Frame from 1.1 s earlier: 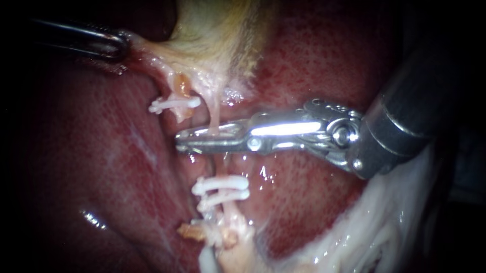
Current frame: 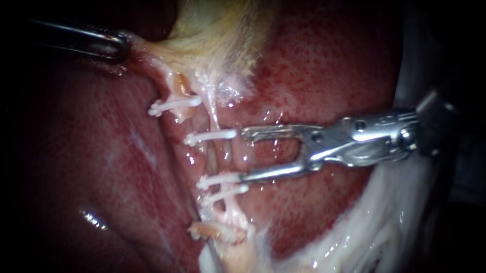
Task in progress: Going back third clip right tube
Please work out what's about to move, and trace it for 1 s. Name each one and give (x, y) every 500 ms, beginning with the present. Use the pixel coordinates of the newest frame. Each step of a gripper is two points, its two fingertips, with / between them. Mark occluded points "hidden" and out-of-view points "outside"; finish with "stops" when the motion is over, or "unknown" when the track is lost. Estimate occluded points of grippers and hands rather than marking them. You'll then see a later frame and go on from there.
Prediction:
white surgical clip: (210, 136) (215, 137) (232, 137)
white surgical clip: (175, 105) (181, 107) (204, 114)
white surgical clip: (222, 180) (225, 180) (236, 181)
white surgical clip: (224, 194) (227, 194) (237, 196)
yellow-green gallbladder with tubes: (213, 48) (216, 48) (226, 49)
left gripper: (128, 40)/(125, 56) (136, 45)/(132, 60) (163, 64)/(158, 77)
right gripper: (241, 133)/(239, 177) (290, 135)/(292, 185) (300, 132)/(301, 183)

